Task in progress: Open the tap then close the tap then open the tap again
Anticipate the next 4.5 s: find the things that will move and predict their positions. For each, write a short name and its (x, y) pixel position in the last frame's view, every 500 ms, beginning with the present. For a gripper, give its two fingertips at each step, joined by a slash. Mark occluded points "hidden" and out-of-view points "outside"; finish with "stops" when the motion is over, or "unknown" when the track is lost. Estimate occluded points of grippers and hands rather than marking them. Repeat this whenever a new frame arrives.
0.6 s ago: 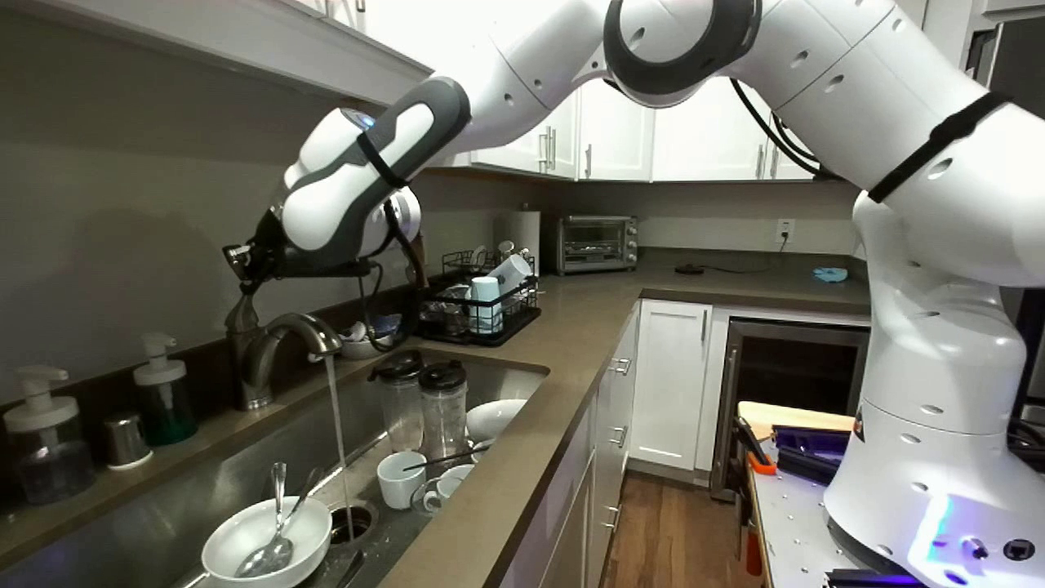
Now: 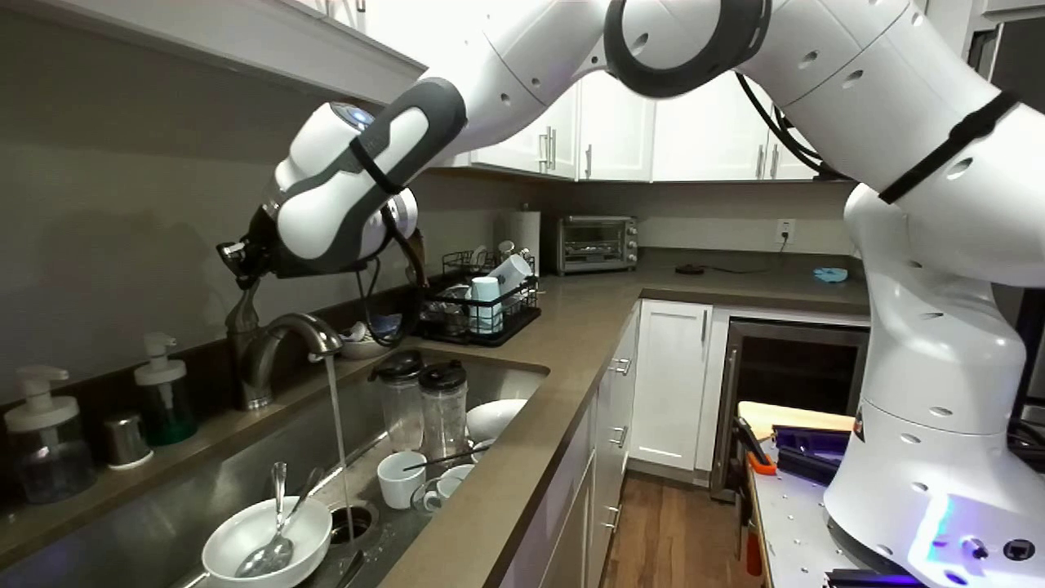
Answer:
gripper: (243, 285)/(243, 285) (246, 293)/(245, 293) (258, 288)/(258, 289) (257, 288)/(257, 288) (239, 272)/(239, 272) (221, 236)/(220, 236) (225, 240)/(225, 240) (252, 246)/(251, 246) (288, 247)/(287, 247) (310, 242)/(309, 242)

